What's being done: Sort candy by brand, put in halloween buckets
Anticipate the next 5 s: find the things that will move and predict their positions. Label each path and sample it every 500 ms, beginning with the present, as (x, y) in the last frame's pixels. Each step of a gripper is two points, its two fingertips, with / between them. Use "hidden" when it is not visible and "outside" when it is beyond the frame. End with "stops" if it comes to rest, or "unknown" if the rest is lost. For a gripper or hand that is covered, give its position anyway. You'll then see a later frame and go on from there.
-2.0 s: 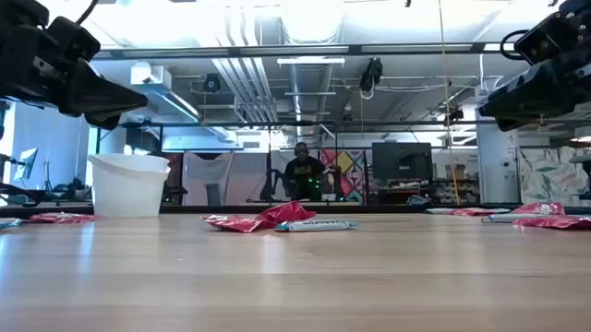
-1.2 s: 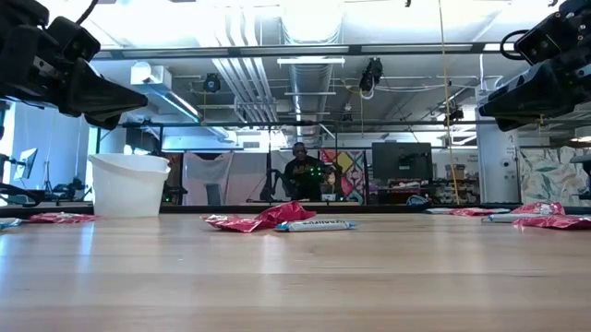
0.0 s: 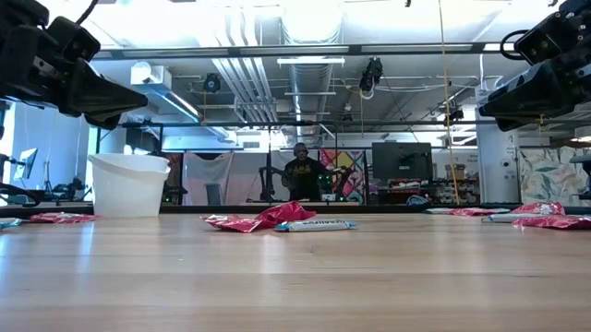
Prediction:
red candy packet: (235, 223) (235, 223) (235, 223) (235, 223) (235, 223) (235, 223) (240, 223) (260, 218) (242, 198) (186, 149) (140, 141)
white and blue candy bar: (316, 225) (316, 225) (316, 225) (316, 225) (316, 225) (316, 225) (318, 225) (329, 225) stops
robot's left gripper: (144, 102)/(144, 101) (149, 62)/(148, 61) (156, 53)/(155, 52) (167, 100)/(167, 98) (166, 163)/(168, 151) (193, 171)/(195, 166) (237, 223)/(250, 227) (242, 243)/(254, 248) (240, 225)/(244, 226) (168, 128)/(173, 130) (132, 136)/(138, 139)

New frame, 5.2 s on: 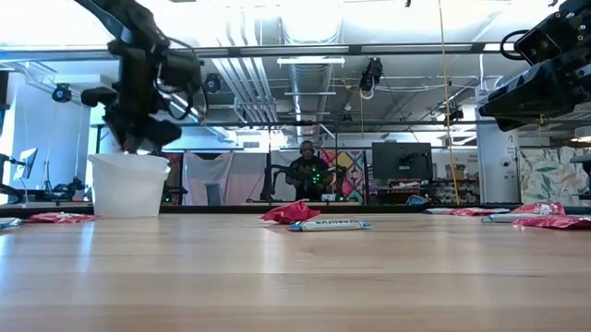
red candy packet: (290, 213) (290, 213) (290, 213) (290, 213) (289, 213) (288, 213) (282, 192) (189, 121) (141, 142) hidden hidden
robot's left gripper: (124, 148)/(130, 151) (118, 154)/(128, 161) (188, 110)/(211, 105) (253, 159)/(277, 151) (272, 197)/(298, 198) (270, 235)/(287, 236) (276, 195)/(277, 195) (188, 110)/(188, 110) (135, 137)/(136, 137) (115, 155)/(122, 158) (134, 139)/(149, 144)

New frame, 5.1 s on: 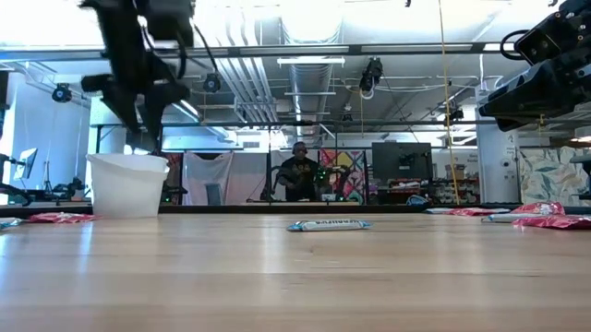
red candy packet: (62, 218) (62, 218) (61, 218) (68, 218) (152, 223) (255, 227) (255, 227) (255, 227) (251, 225) (232, 216) (205, 145)
robot's left gripper: (136, 132)/(153, 135) (65, 176)/(87, 183) (66, 193)/(89, 204) (65, 218)/(91, 224) (160, 206)/(180, 202) (236, 172)/(263, 160) (254, 228)/(290, 235) (241, 244)/(274, 256) (234, 243)/(266, 255) (233, 231)/(240, 235) (219, 149)/(221, 149)

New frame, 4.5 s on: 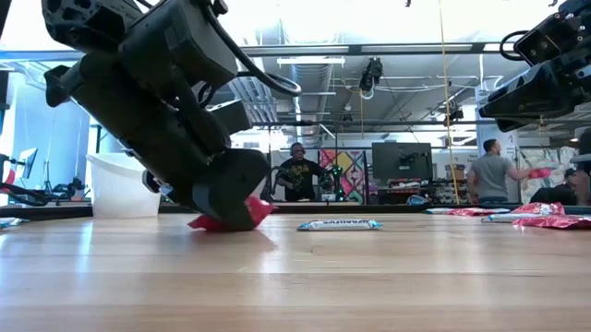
red candy packet: (232, 216) (205, 145) (167, 122) (133, 149) hidden hidden hidden hidden hidden hidden hidden
robot's left gripper: (233, 231)/(240, 235) (219, 149)/(221, 149) (162, 128)/(163, 128) (122, 153)/(126, 155) (123, 138)/(138, 150) (141, 105)/(162, 116) (208, 64)/(231, 58) (221, 137)/(241, 115) (216, 189)/(233, 179) (72, 167)/(86, 188) outside

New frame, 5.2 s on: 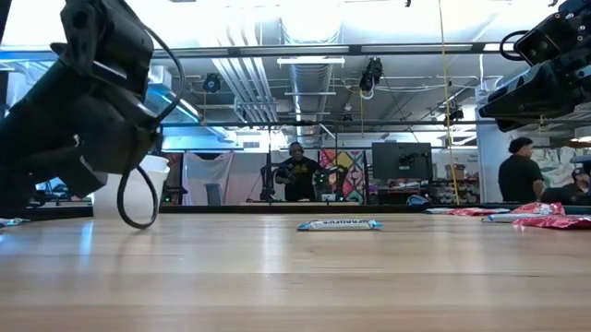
white and blue candy bar: (6, 224) (6, 224) (6, 224) (31, 226) (186, 230) (230, 231) (232, 230) (233, 230) (235, 230) (236, 231) (191, 229)
robot's left gripper: outside outside outside outside (196, 193)/(196, 193) (264, 187)/(267, 185) (247, 217)/(245, 222) (239, 211)/(230, 215) (243, 249)/(234, 257) (238, 254)/(232, 260) (205, 216)/(199, 217)

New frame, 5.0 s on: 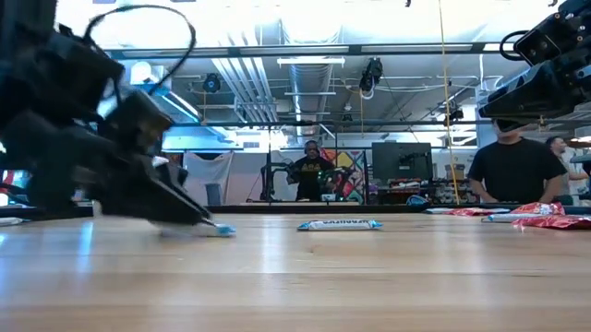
white and blue candy bar: (191, 229) (129, 128) hidden hidden hidden hidden hidden hidden hidden hidden hidden
robot's left gripper: (205, 216)/(199, 217) (135, 116)/(120, 110) outside outside outside outside outside (108, 114)/(74, 94) (237, 206)/(233, 206) (267, 198)/(277, 199) (311, 182)/(325, 184)

